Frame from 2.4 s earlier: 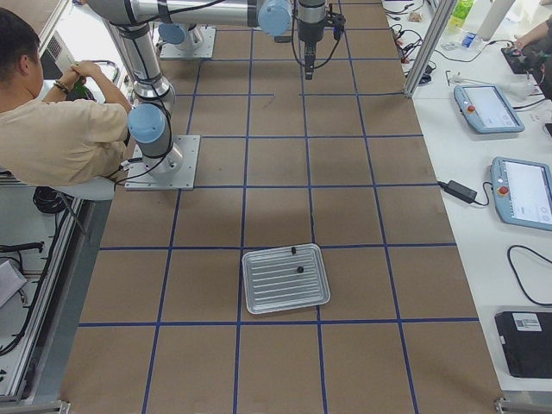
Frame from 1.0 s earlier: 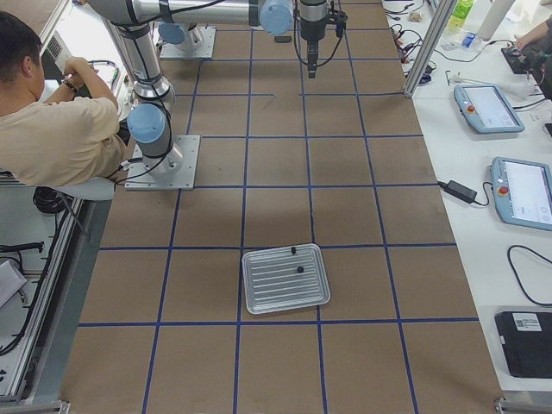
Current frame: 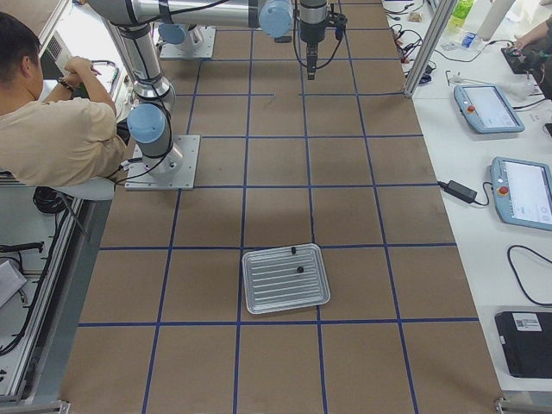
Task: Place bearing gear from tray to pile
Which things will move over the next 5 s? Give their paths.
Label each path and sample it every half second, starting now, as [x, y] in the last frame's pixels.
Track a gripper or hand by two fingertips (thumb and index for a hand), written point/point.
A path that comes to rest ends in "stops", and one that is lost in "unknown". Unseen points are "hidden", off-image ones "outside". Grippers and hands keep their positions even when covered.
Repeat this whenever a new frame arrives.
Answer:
hand on the left: [67, 68]/[66, 66] [65, 67]/[63, 64] [62, 66]/[60, 62] [62, 66]/[61, 62] [66, 67]/[65, 63] [67, 68]/[66, 64] [65, 67]/[63, 63] [63, 69]/[61, 66] [62, 70]/[59, 68] [60, 70]/[52, 65] [60, 68]/[55, 63]
robot's right gripper: [312, 62]/[311, 79] [314, 65]/[313, 82] [318, 83]/[319, 101] [316, 132]/[323, 154] [315, 199]/[325, 225] [307, 241]/[318, 267] [304, 249]/[313, 275] [301, 253]/[309, 278] [299, 258]/[306, 283] stops

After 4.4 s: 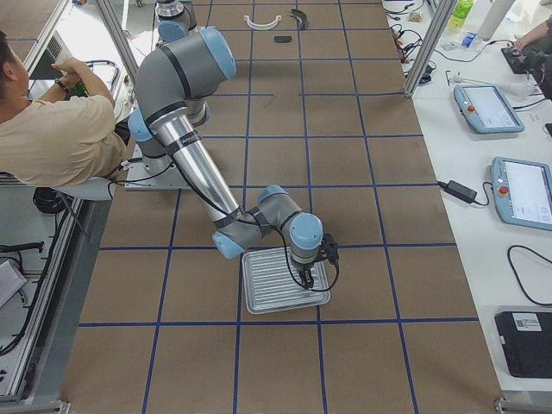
small black bearing gear: hidden hidden hidden hidden hidden hidden hidden [323, 125] [317, 114] [307, 91] [300, 83]
hand on the left: [60, 71]/[52, 66] [60, 68]/[54, 63] [60, 66]/[57, 61] [61, 69]/[59, 65] [64, 71]/[61, 67] [66, 71]/[64, 67] [67, 72]/[65, 67] [67, 72]/[65, 67] [56, 72]/[57, 67] [35, 74]/[42, 67] [29, 74]/[35, 66]
robot's right gripper: [299, 259]/[305, 283] [299, 261]/[305, 282] [298, 263]/[303, 280] [299, 266]/[302, 278] [299, 268]/[302, 276] [298, 269]/[300, 276] [307, 239]/[308, 245] [323, 149]/[324, 155] [318, 94]/[318, 98] [307, 80]/[307, 84] [300, 79]/[299, 82]

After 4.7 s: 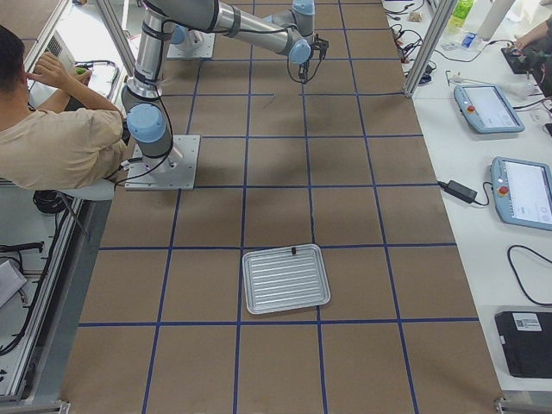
small black bearing gear: [303, 82] [298, 83] [294, 85] [292, 85] stops
hand on the left: [27, 75]/[35, 66] [30, 74]/[34, 65] [33, 73]/[33, 64] [34, 72]/[32, 63] [34, 72]/[31, 63] outside outside outside outside [27, 72]/[24, 61] outside
robot's left gripper: outside outside outside outside outside/[294, 7] [294, 24]/[296, 35] [292, 49]/[293, 61] [292, 66]/[293, 79] [291, 76]/[291, 89] [290, 80]/[291, 90] [291, 84]/[291, 88]
robot's right gripper: [304, 80]/[303, 83] [297, 77]/[296, 81] [291, 80]/[290, 84] [297, 75]/[295, 88] [315, 92]/[317, 107] [316, 111]/[324, 128] [309, 144]/[322, 163] [291, 189]/[308, 208] [283, 226]/[304, 243] [285, 242]/[311, 251] [286, 246]/[312, 248]

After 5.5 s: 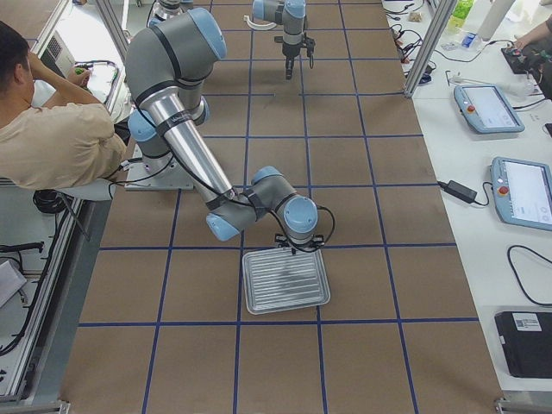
small black bearing gear: [288, 78] [285, 58] [283, 39] [280, 30] [278, 30] [277, 31] [277, 32] [277, 33] [277, 33] [277, 33] hidden
small black bearing gear: [293, 250] [293, 250] [293, 250] [293, 250] [293, 250] [295, 246] [297, 242] [304, 214] [313, 171] [313, 133] [303, 108]
hand on the left: outside outside outside outside [27, 69]/[24, 56] [30, 68]/[27, 56] [33, 67]/[29, 55] [33, 68]/[29, 58] [33, 72]/[28, 63] [34, 75]/[31, 68] [49, 76]/[46, 71]
robot's left gripper: [288, 74]/[288, 77] [281, 44]/[281, 48] [280, 29]/[280, 32] [280, 26]/[280, 29] [277, 28]/[277, 31] [278, 24]/[278, 32] [285, 14]/[285, 25] outside/[291, 5] outside outside outside
robot's right gripper: [286, 247]/[312, 248] [287, 248]/[313, 248] [288, 249]/[314, 249] [287, 250]/[312, 250] [288, 251]/[309, 251] [295, 253]/[303, 253] [299, 250]/[303, 250] [303, 214]/[307, 216] [314, 166]/[317, 168] [313, 126]/[314, 128] [301, 96]/[302, 98]

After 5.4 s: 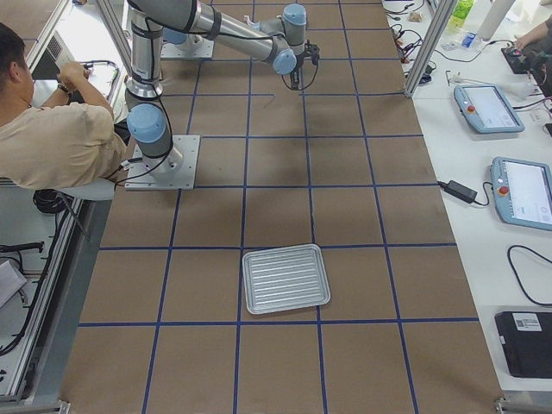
hand on the left: [60, 77]/[58, 74] [62, 75]/[60, 72] [64, 73]/[62, 69] [65, 71]/[63, 66] [65, 68]/[63, 64] [68, 67]/[66, 63] [76, 69]/[74, 65] [84, 72]/[82, 67] stops
robot's left gripper: outside outside outside outside/[293, 8] [296, 35]/[297, 47] [291, 67]/[293, 79] [290, 80]/[292, 93] [292, 86]/[292, 91] [299, 79]/[299, 81] [303, 45]/[303, 46] [293, 23]/[293, 25]
robot's right gripper: [293, 87]/[293, 89] [291, 85]/[291, 87] [291, 82]/[291, 89] [297, 80]/[299, 95] [299, 88]/[303, 104] [310, 82]/[315, 99] [315, 56]/[315, 74] [302, 55]/[301, 72] stops

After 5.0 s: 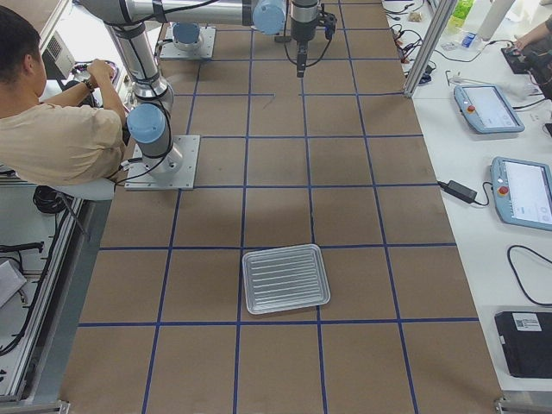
hand on the left: [88, 72]/[86, 67] [88, 71]/[86, 67] [88, 70]/[86, 66] [88, 70]/[86, 66] [85, 69]/[84, 65] [83, 69]/[81, 64] [80, 69]/[78, 64] [77, 70]/[75, 65] [75, 71]/[73, 67] stops
robot's left gripper: [293, 24]/[293, 25] [286, 21]/[286, 23] [286, 25]/[286, 27] [286, 28]/[286, 29] [287, 22]/[286, 31] [293, 12]/[292, 22] outside outside stops

